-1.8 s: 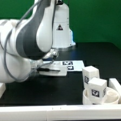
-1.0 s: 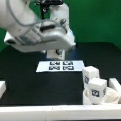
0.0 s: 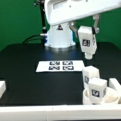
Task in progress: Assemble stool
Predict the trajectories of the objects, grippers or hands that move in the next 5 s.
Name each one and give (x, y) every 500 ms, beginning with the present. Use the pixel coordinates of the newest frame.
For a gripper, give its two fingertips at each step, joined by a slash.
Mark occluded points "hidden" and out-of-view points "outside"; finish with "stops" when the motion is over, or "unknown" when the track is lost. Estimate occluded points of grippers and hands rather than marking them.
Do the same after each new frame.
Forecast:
white stool leg with tags: (87, 42) (100, 47) (112, 53) (116, 58) (116, 64) (113, 72) (111, 78) (110, 80) (107, 81) (106, 81) (106, 80)
white stool leg with tags: (91, 80) (91, 80) (91, 80) (91, 80) (91, 80) (91, 80) (90, 80) (89, 80) (87, 81) (85, 81) (85, 81)
round white stool seat: (101, 98) (101, 98) (101, 98) (101, 98) (101, 98) (101, 98) (101, 98) (100, 98) (98, 98) stops
gripper: (83, 36)/(94, 34) (94, 45)/(106, 42) (107, 46)/(120, 44) (114, 54)/outside (109, 59)/outside (108, 67)/(120, 65) (107, 71)/(119, 70) (106, 74)/(118, 73) (103, 76)/(117, 75) (99, 74)/outside (97, 60)/(120, 56)

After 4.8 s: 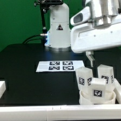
white stool leg with tags: (106, 81) (105, 80) (105, 80) (105, 80) (105, 80) (106, 80) (108, 81) (113, 82) (114, 83) (115, 85) (114, 85)
white stool leg with tags: (85, 81) (85, 81) (85, 81) (85, 81) (85, 81) (85, 81) (86, 81) (91, 80) (93, 79) (92, 79) (91, 80)
white stool leg with tags: (98, 92) (98, 92) (98, 92) (98, 92) (98, 92) (98, 92) (99, 92) (97, 91) (96, 91) (94, 91) (94, 91)
round white stool seat: (98, 98) (98, 98) (98, 98) (98, 98) (98, 98) (98, 98) (98, 98) (101, 98) (102, 98) (100, 98) (99, 98)
gripper: (97, 65)/(120, 62) (97, 59)/outside (91, 63)/(116, 59) (96, 65)/(118, 61) (97, 67)/(117, 62) (100, 77)/(119, 72) (104, 75)/(115, 74) (109, 76)/(120, 78) (111, 75)/(119, 78) (112, 74)/outside (108, 69)/outside

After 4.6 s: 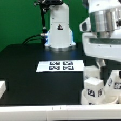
white stool leg with tags: (115, 85) (114, 85) (114, 85) (114, 85) (114, 85) (112, 85) (110, 86) (110, 87) (112, 87) (113, 87) (112, 87)
white stool leg with tags: (92, 79) (91, 80) (90, 80) (89, 80) (89, 80) (89, 80) (87, 80) (90, 80) (97, 79) (98, 80) (98, 80)
white stool leg with tags: (94, 91) (94, 91) (94, 91) (94, 91) (94, 91) (94, 91) (88, 91) (91, 91) (92, 90) (92, 90) (92, 90)
round white stool seat: (100, 98) (99, 98) (99, 98) (99, 98) (99, 98) (98, 98) (95, 98) (97, 98) (102, 98) stops
gripper: (109, 73)/outside (107, 70)/outside (106, 74)/outside (111, 76)/outside (111, 82)/(117, 73) (111, 80)/(117, 76) (103, 79)/(115, 78) (106, 77)/(119, 79) (111, 78)/(120, 81) (116, 78)/(117, 82) (115, 76)/(118, 83)

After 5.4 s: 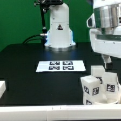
white stool leg with tags: (111, 88) (110, 88) (110, 87) (110, 87) (110, 87) (110, 88) (110, 88) (111, 89) (113, 89) (114, 90) (114, 91)
white stool leg with tags: (98, 80) (97, 80) (96, 80) (96, 80) (96, 79) (97, 80) (100, 80) (102, 80) (103, 80) (104, 81) (104, 81)
white stool leg with tags: (92, 90) (91, 90) (91, 90) (91, 90) (91, 90) (90, 89) (89, 88) (88, 88) stops
gripper: (111, 69)/outside (107, 69)/outside (106, 74)/outside (104, 76)/outside (104, 85)/outside (108, 84)/(117, 81) (104, 82)/(117, 81) (104, 82)/(117, 84) (106, 81)/(113, 85) (109, 81)/(113, 86) (106, 75)/outside

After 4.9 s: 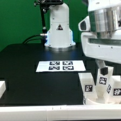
white stool leg with tags: (114, 91) (114, 91) (114, 91) (114, 91) (114, 91) (114, 91) (112, 91) (107, 91) (101, 92) (96, 92) (92, 91)
white stool leg with tags: (104, 81) (104, 81) (104, 81) (104, 81) (104, 81) (104, 80) hidden (114, 81) (115, 83) (115, 85) (114, 88)
white stool leg with tags: (88, 87) (88, 87) (88, 87) (88, 87) (88, 87) (88, 87) (88, 84) (89, 81) (89, 80) hidden hidden
gripper: (107, 75)/outside (103, 76)/outside (106, 78)/outside (114, 78)/outside (115, 83)/(120, 74) (118, 91)/(117, 81) (113, 88)/(116, 84) (105, 88)/(115, 86) (95, 87)/(108, 88) (90, 86)/(100, 90) (87, 83)/(93, 89)

